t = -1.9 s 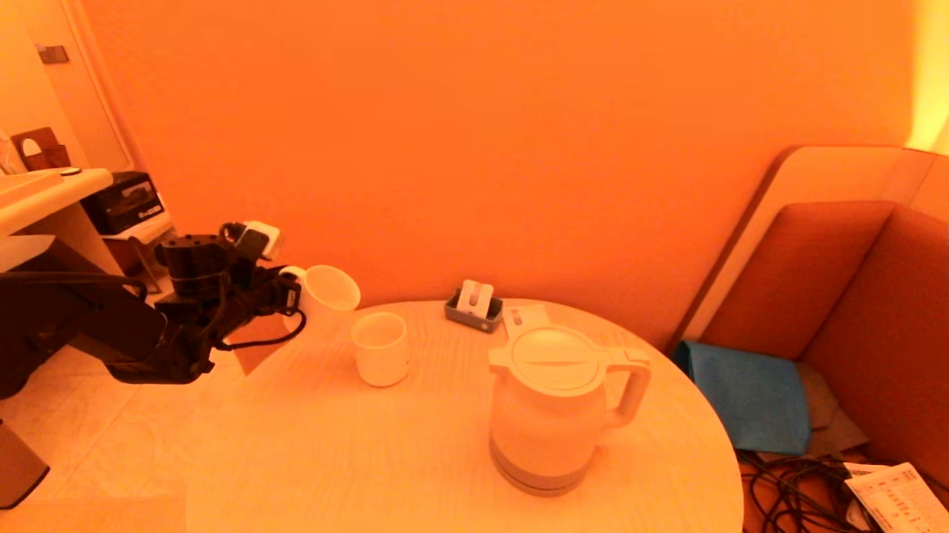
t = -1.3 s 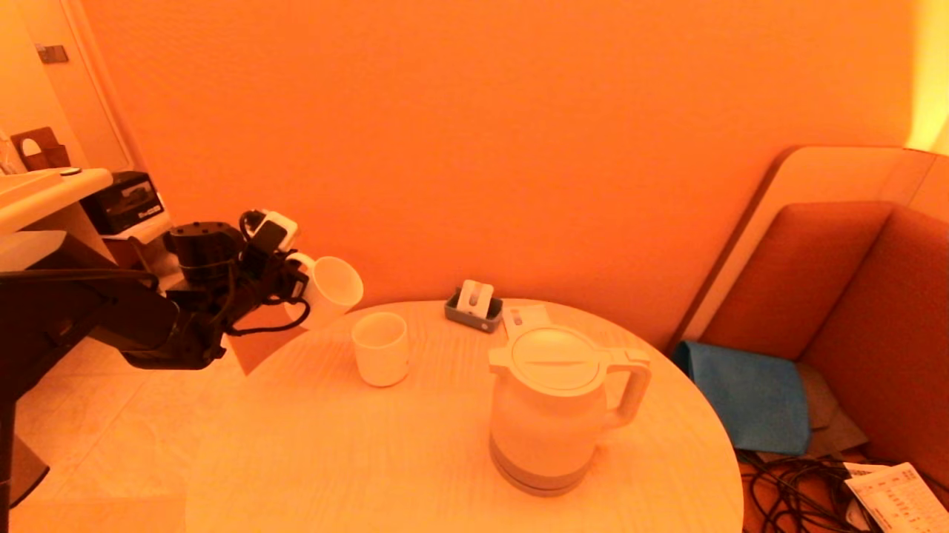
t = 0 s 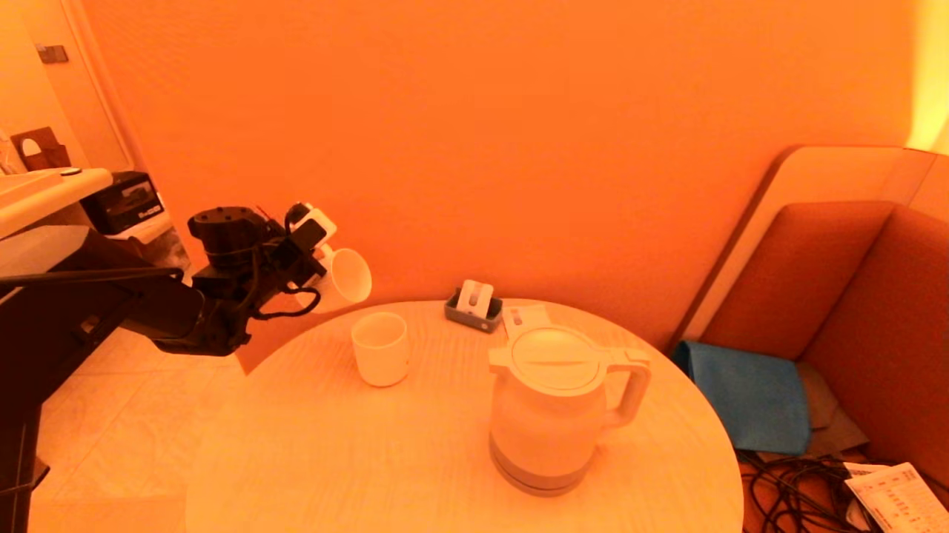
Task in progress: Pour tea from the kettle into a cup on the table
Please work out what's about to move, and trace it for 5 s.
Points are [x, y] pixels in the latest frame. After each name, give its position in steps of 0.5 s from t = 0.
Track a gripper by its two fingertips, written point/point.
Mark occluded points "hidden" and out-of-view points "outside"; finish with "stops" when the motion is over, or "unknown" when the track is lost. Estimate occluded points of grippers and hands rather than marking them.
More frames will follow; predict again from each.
white ribbed mug: [335, 284] [339, 288] [345, 290] [349, 290] [350, 289] [350, 291] [351, 292] [353, 288] [354, 283] stops
robot's left gripper: [312, 230]/[317, 235] [318, 235]/[323, 240] [333, 239]/[336, 244] [335, 234]/[339, 239] [341, 232]/[345, 238] [344, 238]/[347, 243] [346, 237]/[349, 243] [350, 234]/[353, 240] [349, 229]/[351, 234] [347, 224]/[349, 230] [347, 221]/[350, 227]

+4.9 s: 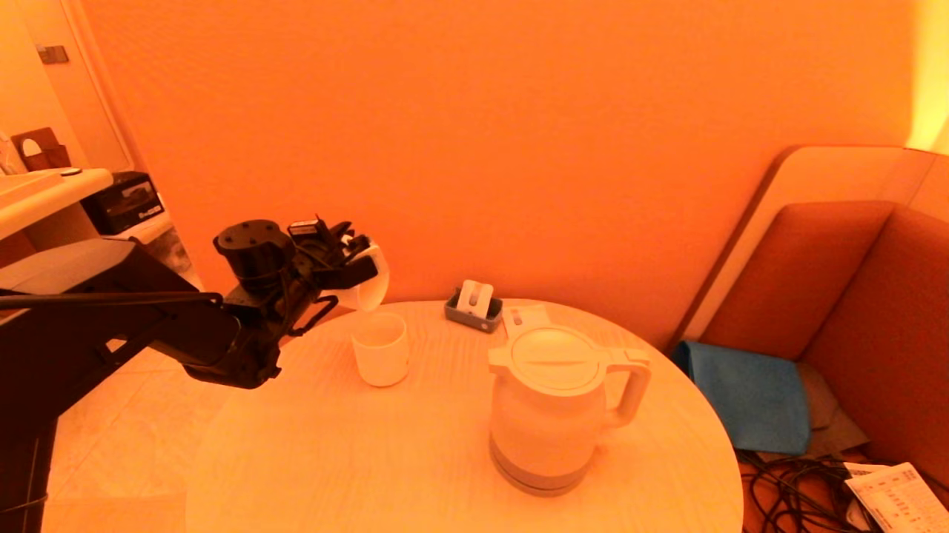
white ribbed mug: [354, 278] [358, 286] [340, 284] [299, 278] [303, 311] [309, 355] [314, 387] [321, 405] [327, 406] [332, 408] [337, 408]
robot's left gripper: [347, 221]/[350, 227] [340, 234]/[344, 239] [303, 235]/[309, 239] [258, 240]/[265, 242] [260, 283]/[267, 284] [265, 327]/[271, 328] [270, 371]/[276, 372] [288, 390]/[294, 391] [288, 388]/[294, 390] [296, 399]/[303, 401] [297, 400]/[303, 402]

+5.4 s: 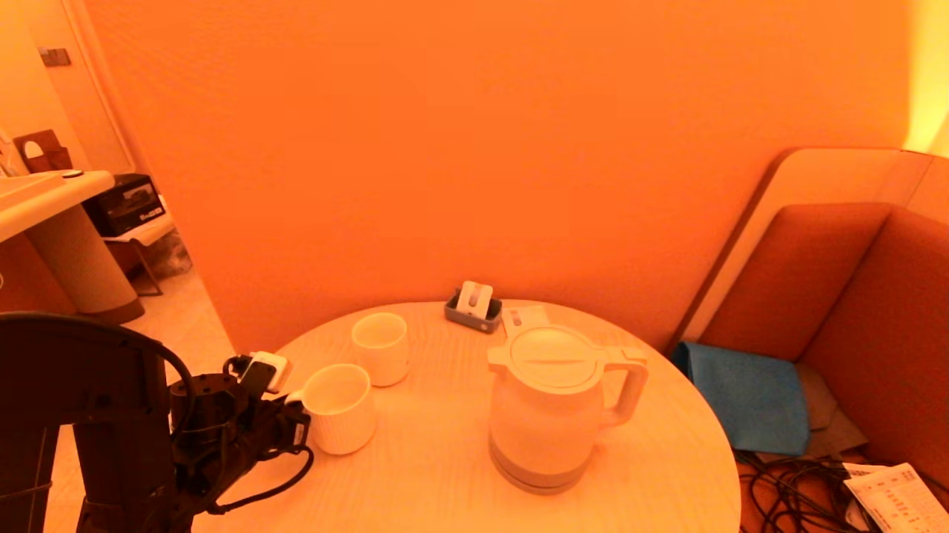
robot's left gripper: [296, 398]/[302, 400] [293, 397]/[300, 399] [281, 393]/[310, 401] [270, 392]/[318, 405] [255, 399]/[314, 414] [244, 410]/[308, 427] [230, 409]/[299, 430] [193, 381]/[274, 404] [129, 368]/[227, 386] [30, 408]/[155, 411] outside/[121, 464]

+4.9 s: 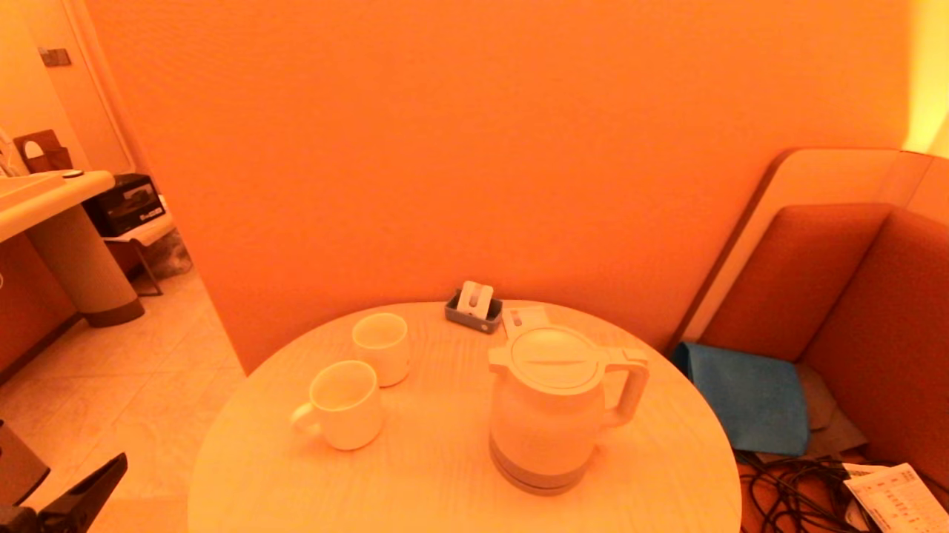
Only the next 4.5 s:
robot's left gripper: [1, 443]/[131, 445] outside/[89, 512] outside outside outside outside outside outside stops

